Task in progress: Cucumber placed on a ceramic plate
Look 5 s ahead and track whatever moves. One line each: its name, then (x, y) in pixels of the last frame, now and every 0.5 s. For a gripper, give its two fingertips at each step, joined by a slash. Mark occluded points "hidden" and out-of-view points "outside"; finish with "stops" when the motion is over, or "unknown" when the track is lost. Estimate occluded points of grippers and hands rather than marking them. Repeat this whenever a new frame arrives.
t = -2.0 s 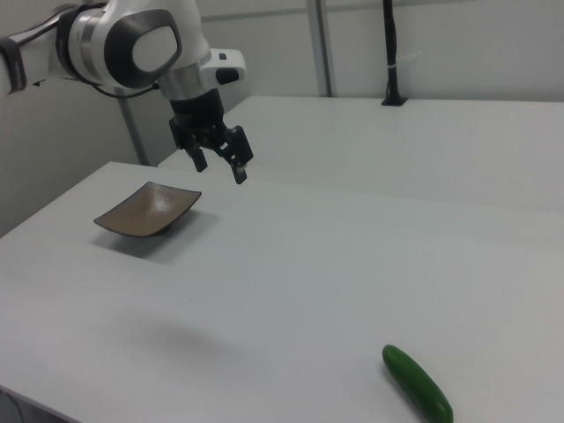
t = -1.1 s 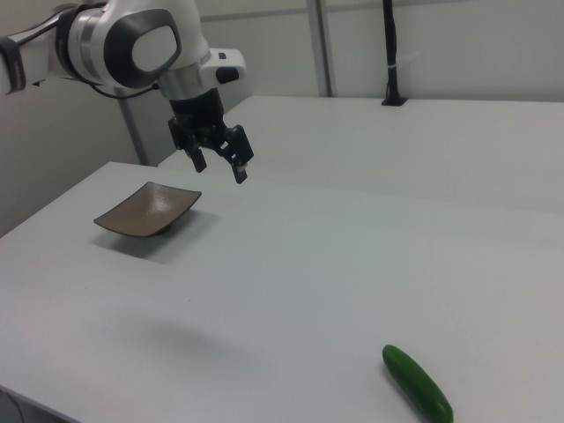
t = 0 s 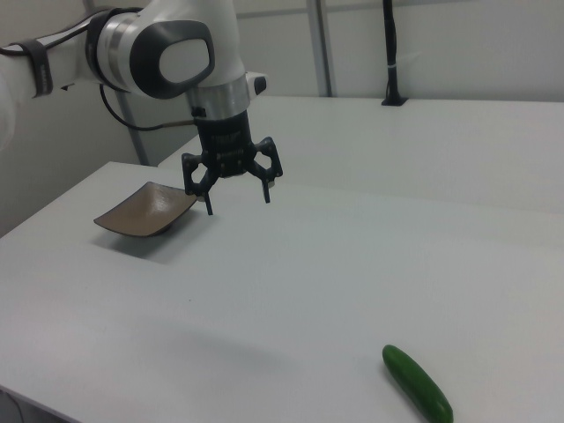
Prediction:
green cucumber: (419, 384) (419, 384) (419, 384) (419, 384) (419, 384) (419, 384) (418, 385) (414, 388) (397, 363) (374, 332) (299, 272)
gripper: (266, 201)/(214, 212) (297, 215)/(244, 226) (360, 248)/(307, 264) (399, 298)/(347, 314) (426, 339)/(375, 357) (431, 363)/(381, 380) (431, 375)/(388, 390) (423, 383)/(399, 391) (423, 379)/(400, 388) (388, 325)/(363, 332) (320, 268)/(295, 271)

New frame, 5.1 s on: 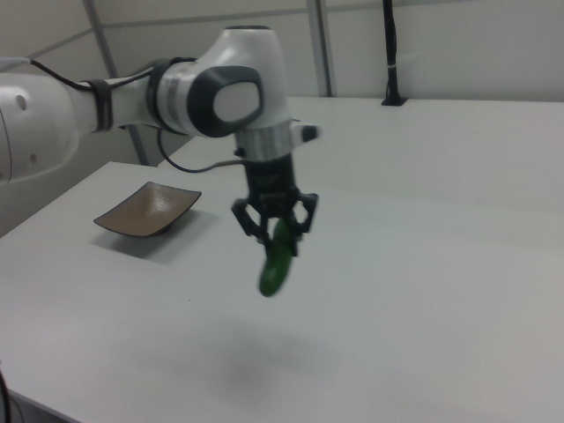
green cucumber: (279, 256) (219, 220) (166, 188) (149, 175) (147, 187) (149, 199) (158, 207) stops
gripper: (299, 256)/(276, 258) (240, 220)/(220, 218) (183, 180)/(166, 176) (162, 175)/(148, 169) (151, 187)/(137, 182) (160, 198)/(146, 192) (166, 196)/(140, 186) (167, 171)/(137, 161) (168, 162)/(137, 152) (165, 163)/(133, 152) (172, 186)/(140, 174)

